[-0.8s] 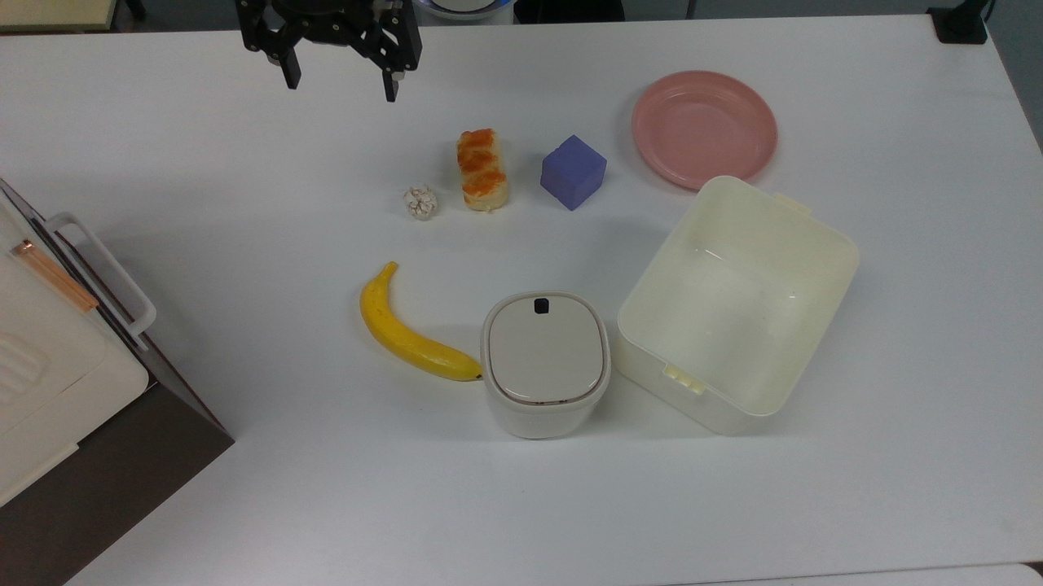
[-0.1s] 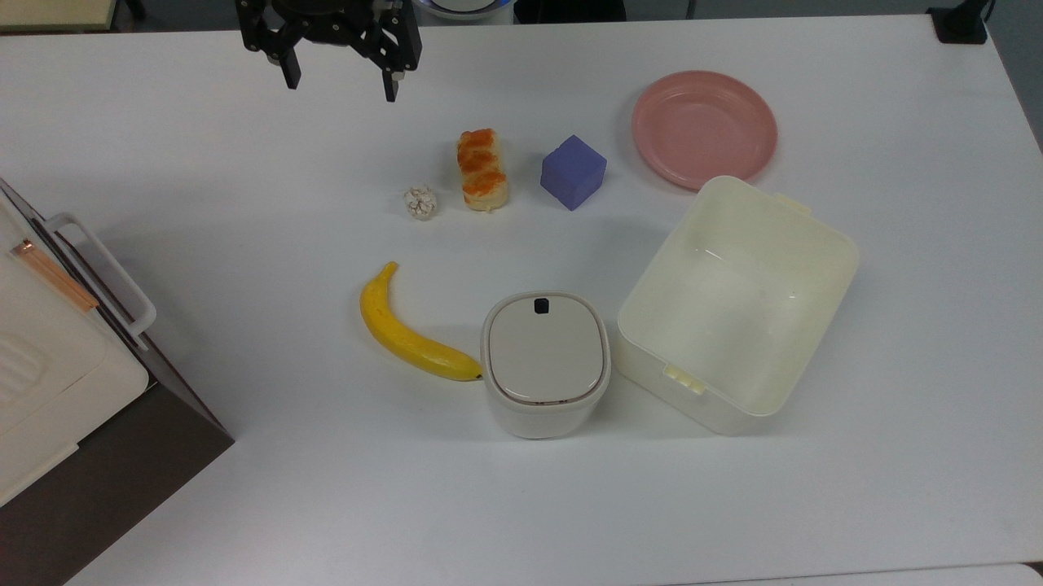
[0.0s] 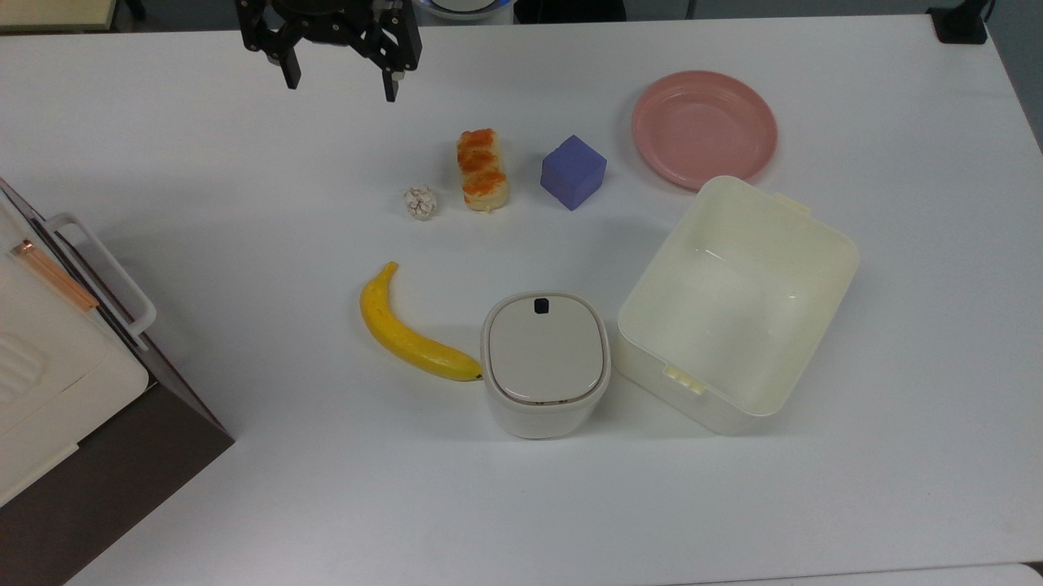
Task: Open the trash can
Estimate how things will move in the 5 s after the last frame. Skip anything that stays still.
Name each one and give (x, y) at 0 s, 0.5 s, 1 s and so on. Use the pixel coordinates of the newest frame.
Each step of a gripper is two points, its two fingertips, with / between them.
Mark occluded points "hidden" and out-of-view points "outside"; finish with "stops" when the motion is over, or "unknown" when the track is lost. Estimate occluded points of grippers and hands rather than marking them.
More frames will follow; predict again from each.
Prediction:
gripper: (299, 86)/(388, 97) (299, 86)/(388, 97) (298, 84)/(386, 96) (298, 84)/(386, 96) (323, 89)/(410, 97) (352, 101)/(434, 106) (391, 156)/(448, 155) (486, 244)/(495, 243) (527, 306)/(534, 305) (554, 323)/(561, 322) (535, 302)/(543, 301)

